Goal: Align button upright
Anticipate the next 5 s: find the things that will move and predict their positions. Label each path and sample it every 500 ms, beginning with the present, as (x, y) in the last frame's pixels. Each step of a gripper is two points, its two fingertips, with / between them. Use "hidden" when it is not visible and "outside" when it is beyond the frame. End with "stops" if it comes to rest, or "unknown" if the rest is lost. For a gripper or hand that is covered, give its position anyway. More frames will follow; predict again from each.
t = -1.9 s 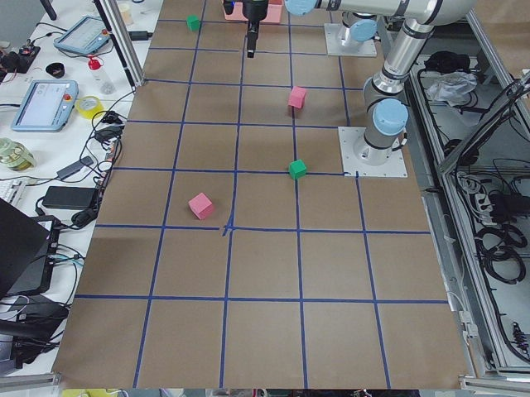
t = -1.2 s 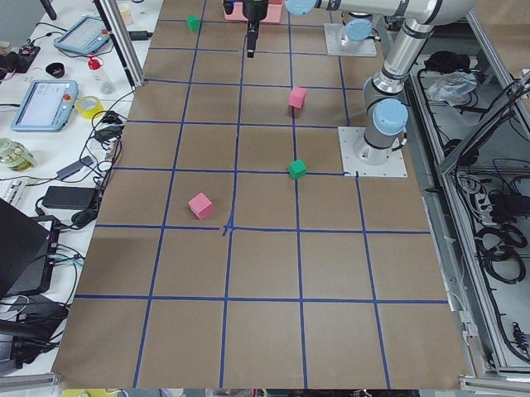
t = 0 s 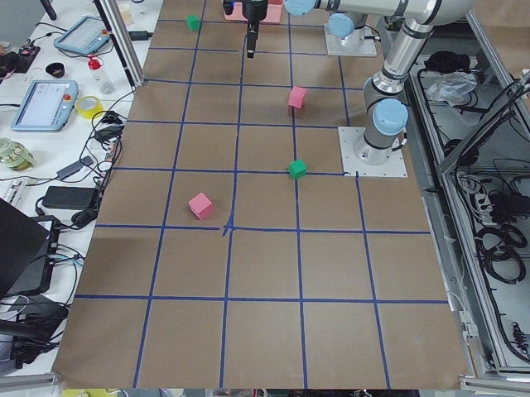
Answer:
robot's right gripper: outside outside outside (250, 1)/outside (253, 6)/outside (254, 7)/outside (255, 9)/(256, 1) (255, 10)/(256, 1) (256, 10)/(257, 3) stops

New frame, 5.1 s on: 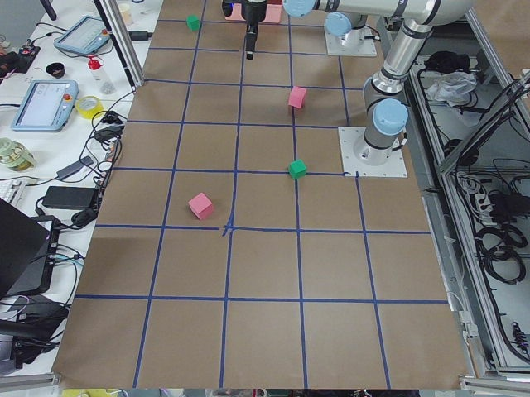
yellow-capped push button: hidden hidden hidden hidden hidden (235, 36) (237, 48) (241, 74) (244, 84) (247, 85) (248, 86)
robot's right gripper: (258, 13)/(259, 6) (258, 11)/(258, 8) (256, 5)/(256, 1) outside outside (231, 17)/(231, 12) (230, 58)/(232, 53) (236, 79)/(237, 74) (240, 87)/(241, 82) (243, 89)/(244, 84) (245, 90)/(246, 85)

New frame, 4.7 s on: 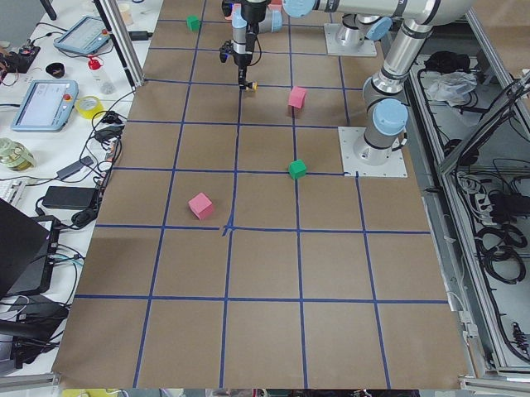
robot's left gripper: (249, 60)/(251, 44) (249, 60)/(251, 44) (249, 60)/(251, 44) (247, 58)/(248, 42) (245, 63)/(246, 47) (245, 72)/(246, 57) (248, 76)/(247, 60) (252, 81)/(251, 66) (252, 86)/(251, 71) (254, 92)/(253, 78) (252, 96)/(252, 83)
robot's right gripper: (244, 89)/(245, 84) (244, 90)/(246, 83) (241, 74)/(242, 62) (245, 36)/(245, 25) (256, 14)/(253, 2) (255, 3)/outside stops

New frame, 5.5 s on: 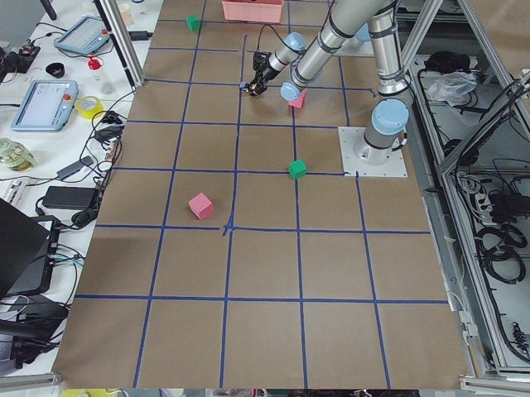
yellow-capped push button: (248, 87) (247, 85) (241, 79) (240, 73) (241, 68) hidden hidden hidden hidden hidden hidden
robot's left gripper: (252, 95)/(252, 86) (250, 91)/(250, 85) (245, 85)/(244, 79) (245, 79)/(243, 73) (250, 68)/(245, 63) (245, 64)/(238, 59) (243, 69)/(236, 65) (247, 72)/(240, 69) (250, 76)/(243, 73) (251, 75)/(243, 72) (252, 75)/(237, 68)

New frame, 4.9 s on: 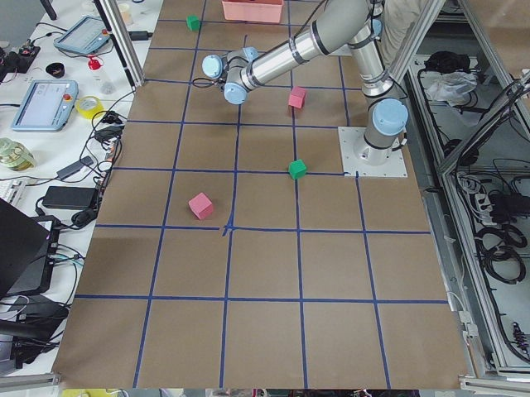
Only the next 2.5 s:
robot's left gripper: (252, 76)/(238, 69) (245, 66)/(229, 55) (248, 50)/(233, 35) (255, 44)/(248, 26) (249, 53)/(250, 40) (244, 55)/(246, 40)

